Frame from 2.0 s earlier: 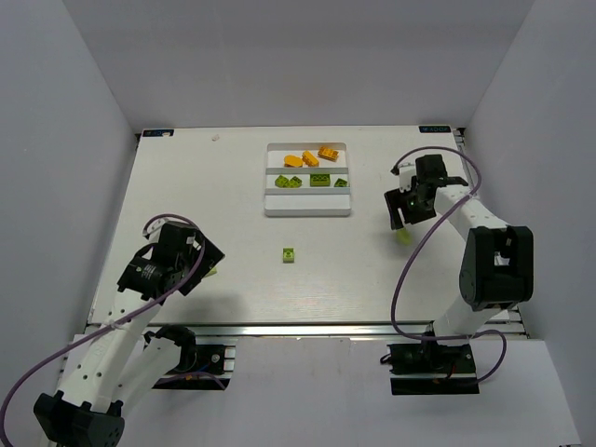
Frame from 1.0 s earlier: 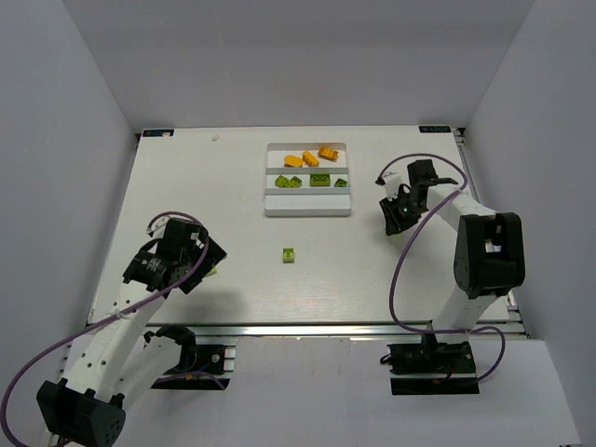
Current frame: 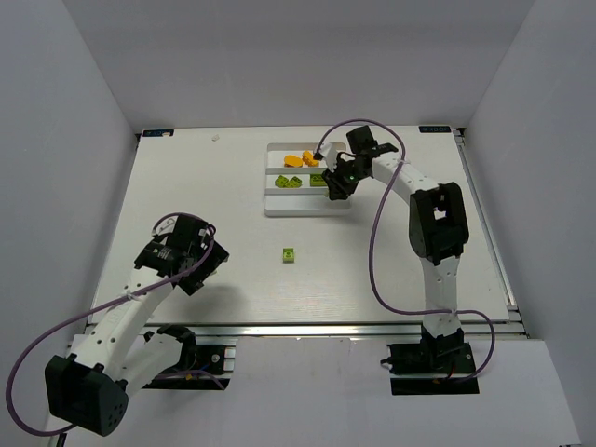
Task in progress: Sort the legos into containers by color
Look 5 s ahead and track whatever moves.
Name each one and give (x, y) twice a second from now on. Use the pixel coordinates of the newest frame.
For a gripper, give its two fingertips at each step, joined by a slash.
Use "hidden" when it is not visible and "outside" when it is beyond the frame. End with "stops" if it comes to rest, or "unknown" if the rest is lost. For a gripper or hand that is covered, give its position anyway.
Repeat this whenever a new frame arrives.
pale green sloped lego: (210, 270) hidden hidden (210, 270) (210, 270) (214, 261) (237, 221) (283, 188) (287, 198) (290, 201) (292, 201)
robot's left gripper: (202, 282)/(224, 260) (203, 285)/(224, 262) (200, 289)/(220, 265) (201, 283)/(218, 259) (203, 277)/(214, 253) (206, 270)/(210, 261) (230, 224)/(237, 215) (280, 189)/(287, 181) (278, 195)/(289, 184) (270, 194)/(287, 181) (213, 240)/(237, 220)
robot's right gripper: (331, 199)/(334, 192) (329, 198)/(335, 189) (330, 216)/(335, 194) (332, 234)/(335, 214) (333, 236)/(337, 215) (334, 238)/(338, 217) (339, 226)/(341, 221) (341, 225)/(347, 215) (340, 228)/(348, 216) (329, 239)/(333, 218) (304, 258)/(300, 235)

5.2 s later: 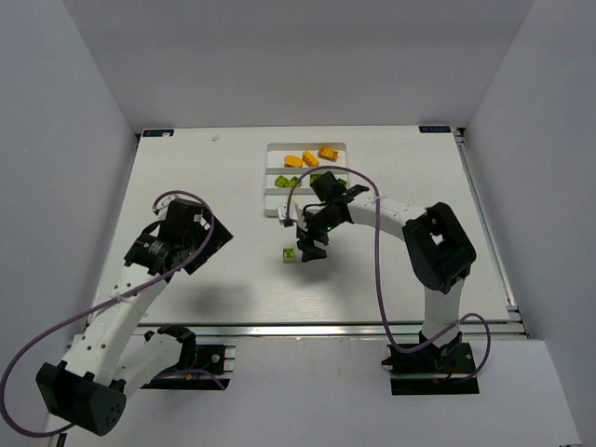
lime green square lego: (289, 255) (288, 254) hidden hidden hidden (307, 198) stops
small lime green lego: hidden hidden hidden hidden hidden hidden hidden (178, 242) (178, 239) (196, 225) (234, 203)
robot's left gripper: (205, 257)/(229, 236) (197, 269)/(220, 246) (196, 274)/(219, 250) (197, 276)/(220, 253) (197, 276)/(221, 254) (193, 268)/(219, 248) (175, 256)/(197, 237) (168, 255)/(190, 238) (170, 243)/(186, 231) (180, 239)/(189, 232) (240, 202)/(247, 196)
robot's right gripper: (301, 261)/(297, 238) (291, 265)/(288, 244) (289, 254)/(289, 244) (303, 188)/(307, 179) (305, 196)/(309, 187) (306, 199)/(311, 187) (316, 212)/(322, 195) (318, 226)/(325, 211) (320, 227)/(327, 211) (323, 226)/(330, 211) (331, 216)/(332, 214)

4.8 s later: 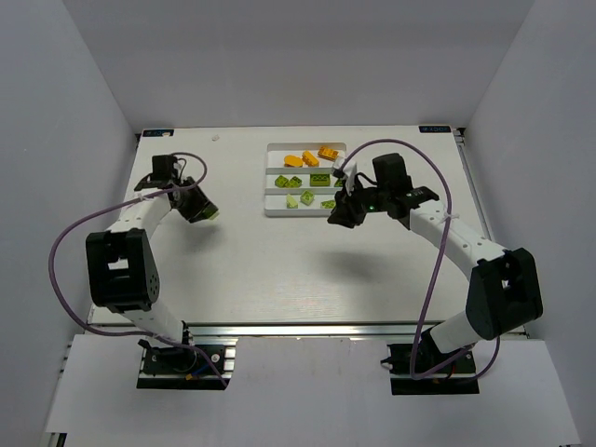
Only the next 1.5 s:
small lime green lego: (211, 213) (266, 189) (275, 196) (272, 203)
robot's left gripper: (210, 216)/(217, 209) (268, 187)/(275, 181) (273, 193)/(288, 181) (255, 176)/(278, 164)
robot's right gripper: (328, 220)/(331, 213) (334, 215)/(337, 210) (334, 217)/(343, 204) (335, 215)/(350, 197)

